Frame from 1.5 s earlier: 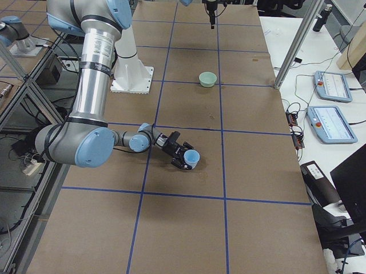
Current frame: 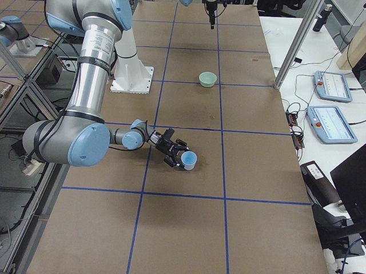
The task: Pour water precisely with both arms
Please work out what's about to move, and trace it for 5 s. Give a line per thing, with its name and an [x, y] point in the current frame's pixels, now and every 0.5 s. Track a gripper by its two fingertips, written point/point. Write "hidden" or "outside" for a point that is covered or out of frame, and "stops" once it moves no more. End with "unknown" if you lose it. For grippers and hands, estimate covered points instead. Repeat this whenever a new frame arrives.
robot's left gripper: [215, 21]/[216, 27] [215, 21]/[216, 27] [215, 21]/[216, 27] [215, 21]/[216, 27] [214, 24]/[215, 30] [212, 38]/[214, 43] [211, 48]/[213, 53] [209, 60]/[211, 64] [208, 67]/[210, 72] [208, 70]/[209, 74] [208, 72]/[209, 75]
robot's right gripper: [191, 154]/[184, 167] [189, 150]/[182, 162] [186, 144]/[179, 156] [186, 133]/[181, 145] [194, 125]/[190, 135] [203, 124]/[200, 133] [209, 124]/[211, 135] [212, 131]/[214, 143] [214, 139]/[217, 153] [213, 141]/[215, 156] [213, 141]/[214, 156]

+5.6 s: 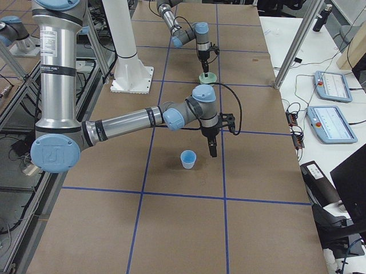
pale green bowl: [208, 79] [208, 80] [209, 78] [210, 69] [208, 53] [206, 44] [204, 38] [202, 36] stops
robot's left gripper: [209, 73]/[210, 76] [209, 74]/[209, 75] [210, 74]/[210, 74] [212, 64]/[212, 65] [212, 48]/[212, 48] [211, 32]/[211, 32] [208, 30]/[208, 30] [206, 30]/[206, 30] stops

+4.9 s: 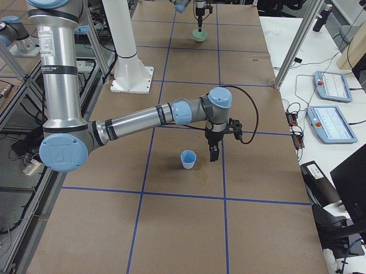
robot's left gripper: [204, 30]/[204, 30] [204, 30]/[204, 30] [204, 27]/[204, 31] [208, 23]/[207, 27] [219, 7]/[217, 12] outside/[219, 1] outside outside outside outside outside
robot's right gripper: [210, 145]/[212, 161] [210, 145]/[212, 161] [210, 146]/[212, 162] [210, 147]/[212, 163] [208, 154]/[210, 171] [204, 166]/[206, 186] [202, 170]/[204, 189] [203, 170]/[205, 189] [202, 170]/[204, 190] [200, 171]/[201, 191] [200, 172]/[201, 191]

